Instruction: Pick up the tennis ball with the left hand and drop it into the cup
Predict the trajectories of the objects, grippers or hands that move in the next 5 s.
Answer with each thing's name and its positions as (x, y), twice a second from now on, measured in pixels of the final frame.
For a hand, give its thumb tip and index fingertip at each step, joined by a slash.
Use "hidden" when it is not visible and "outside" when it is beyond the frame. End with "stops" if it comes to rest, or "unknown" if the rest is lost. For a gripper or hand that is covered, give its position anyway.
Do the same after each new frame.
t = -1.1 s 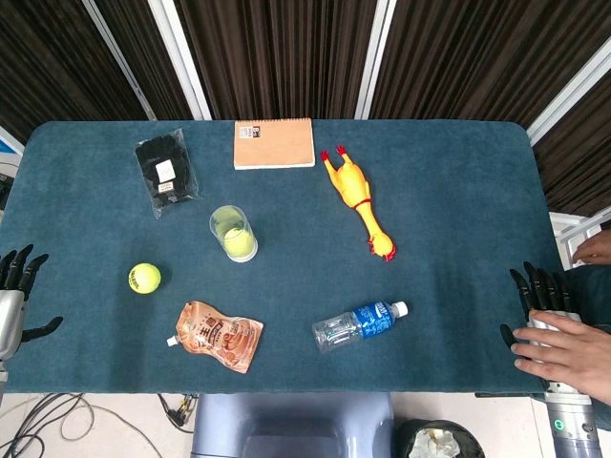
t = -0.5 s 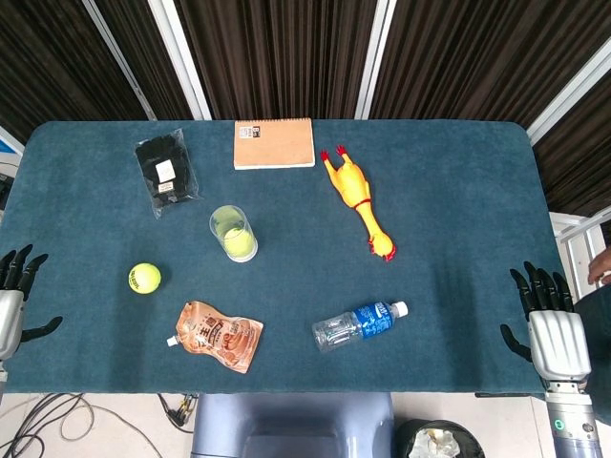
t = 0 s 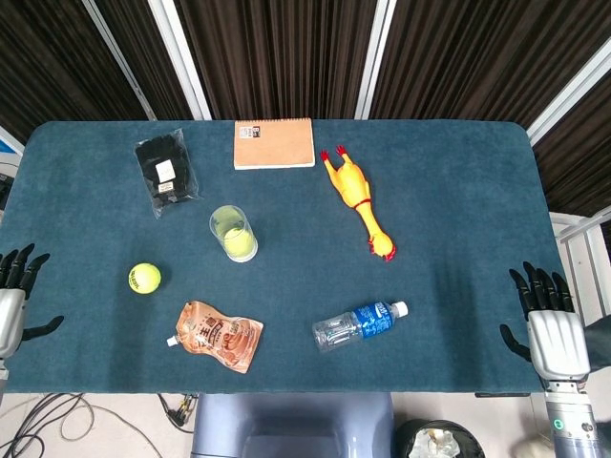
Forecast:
yellow tennis ball: (144, 278) (144, 278) (144, 278) (144, 281) (140, 283) (141, 264) (168, 227) (210, 216) (226, 224) (231, 230) (232, 231)
left robot hand: (64, 317)/(50, 255) (102, 307)/(106, 246) (141, 305)/(156, 250) (149, 305)/(163, 261) (149, 300)/(158, 265) (153, 278)/(157, 245) (181, 242)/(185, 209) (220, 232)/(228, 196) (223, 236)/(234, 194) (204, 229)/(214, 179) (126, 274)/(128, 213)

